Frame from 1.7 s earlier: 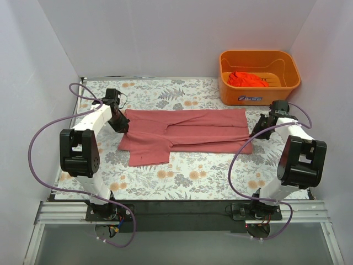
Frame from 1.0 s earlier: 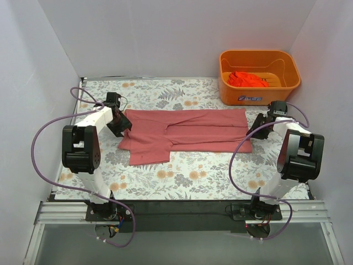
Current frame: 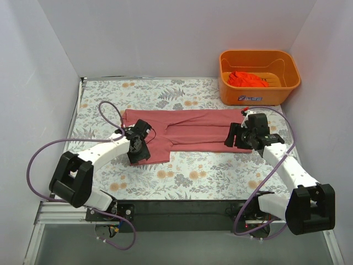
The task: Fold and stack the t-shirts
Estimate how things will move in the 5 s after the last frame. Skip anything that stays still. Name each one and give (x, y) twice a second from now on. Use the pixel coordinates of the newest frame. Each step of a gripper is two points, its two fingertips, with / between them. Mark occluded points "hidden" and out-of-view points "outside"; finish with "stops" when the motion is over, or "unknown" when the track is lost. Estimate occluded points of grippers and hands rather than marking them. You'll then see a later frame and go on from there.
robot's left gripper: (138, 162)/(145, 159) (141, 162)/(144, 161) (145, 144)/(146, 144) (146, 117)/(148, 117) (146, 111)/(150, 110) (137, 115)/(145, 111) (123, 148)/(128, 145) (122, 150)/(127, 147) (120, 153)/(125, 150) (120, 163)/(126, 158) (127, 133)/(134, 126)
robot's right gripper: (225, 143)/(237, 144) (224, 150)/(236, 151) (224, 151)/(236, 152) (223, 151)/(234, 150) (221, 147)/(230, 147) (224, 140)/(230, 140) (224, 140)/(227, 140) (232, 126)/(236, 127) (237, 136)/(241, 138) (247, 146)/(251, 150) (211, 136)/(216, 138)

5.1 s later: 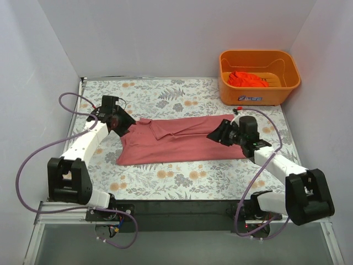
robot's left gripper: (129, 131)/(135, 124) (137, 124)/(142, 119) (139, 121)/(141, 120) (139, 121)/(140, 121) (139, 121)/(140, 121) (139, 121)/(140, 121) (136, 120)/(137, 119) (134, 121)/(135, 121) (129, 131)/(131, 130) (128, 140)/(130, 139) (128, 129)/(132, 126)
robot's right gripper: (208, 135)/(213, 137) (178, 132)/(183, 133) (165, 134)/(169, 135) (159, 136)/(163, 137) (159, 135)/(163, 137) (158, 138)/(158, 138) (161, 136)/(161, 136) (161, 138)/(161, 138) (163, 147)/(163, 147) (164, 149)/(167, 149) (162, 133)/(166, 133)

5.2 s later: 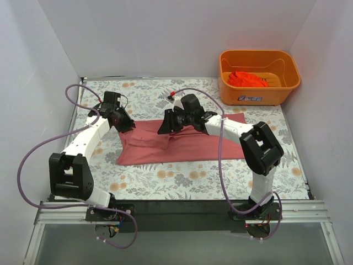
dusty pink t-shirt: (185, 139) (185, 139) (185, 139) (185, 139) (181, 149) (178, 156) (178, 156) (179, 155) (179, 150) stops
robot's left gripper: (132, 129)/(135, 127) (138, 138)/(139, 137) (128, 132)/(135, 125) (128, 153)/(134, 149) (132, 121)/(139, 118) (135, 108)/(145, 103) (150, 112)/(160, 108) (152, 120)/(161, 117) (169, 109)/(179, 107) (170, 106)/(182, 102) (152, 121)/(165, 116)
robot's right gripper: (158, 133)/(161, 132) (166, 136)/(168, 136) (194, 130)/(199, 129) (212, 148)/(219, 146) (188, 184)/(194, 179) (188, 168)/(194, 164) (198, 168)/(202, 166) (195, 180)/(199, 178) (181, 183)/(185, 181) (183, 170)/(188, 167) (187, 180)/(192, 179)

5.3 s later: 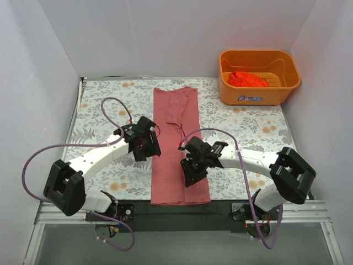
dusty pink t-shirt: (179, 149) (179, 149) (178, 149) (178, 149) (178, 149) (178, 149) (178, 149) (178, 149) (178, 149) (178, 151) (177, 142)
robot's left gripper: (146, 159)/(159, 155) (143, 174)/(155, 169) (143, 177)/(155, 172) (144, 179)/(156, 174) (145, 184)/(157, 179) (144, 188)/(156, 184) (145, 191)/(157, 187) (147, 194)/(157, 191) (149, 199)/(154, 197) (152, 204)/(154, 204) (159, 162)/(160, 161)
robot's right gripper: (186, 186)/(191, 184) (184, 191)/(188, 189) (186, 192)/(187, 192) (183, 189)/(183, 189) (186, 192)/(189, 190) (202, 191)/(208, 190) (201, 195)/(205, 194) (204, 195)/(204, 195) (204, 195)/(204, 195) (203, 197)/(203, 197) (197, 159)/(197, 159)

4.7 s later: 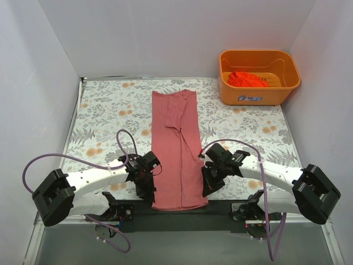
dusty pink t-shirt: (178, 152) (176, 137) (176, 128) (176, 127) (176, 127) (176, 127) (174, 130) (173, 133) stops
robot's left gripper: (153, 202)/(155, 201) (157, 149)/(158, 149) (152, 131)/(154, 130) (153, 132)/(155, 131) (150, 126)/(158, 122) (167, 151)/(169, 150) (161, 160)/(164, 159) (156, 161)/(159, 159) (159, 160)/(162, 158) (167, 157)/(171, 156) (166, 162)/(170, 160)
robot's right gripper: (203, 195)/(203, 195) (197, 149)/(197, 149) (201, 134)/(201, 134) (201, 134)/(201, 134) (198, 127)/(202, 126) (187, 146)/(188, 146) (188, 125)/(190, 125) (174, 133)/(176, 132) (180, 133)/(183, 131) (180, 133)/(183, 131) (179, 133)/(179, 133)

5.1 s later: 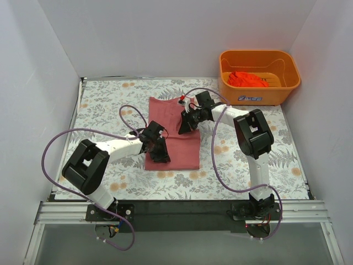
robot's left gripper: (166, 162)/(170, 160) (166, 165)/(170, 163) (161, 155)/(165, 153) (150, 151)/(154, 149) (153, 156)/(157, 153) (150, 172)/(153, 169) (141, 164)/(150, 157) (138, 168)/(150, 163) (139, 168)/(151, 163) stops
robot's right gripper: (179, 133)/(179, 133) (177, 127)/(178, 126) (183, 128)/(184, 127) (190, 136)/(191, 136) (182, 144)/(183, 144) (189, 166)/(190, 167) (192, 154)/(196, 155) (199, 168)/(207, 167) (194, 168)/(202, 167) (195, 171)/(200, 170) (197, 171)/(197, 171)

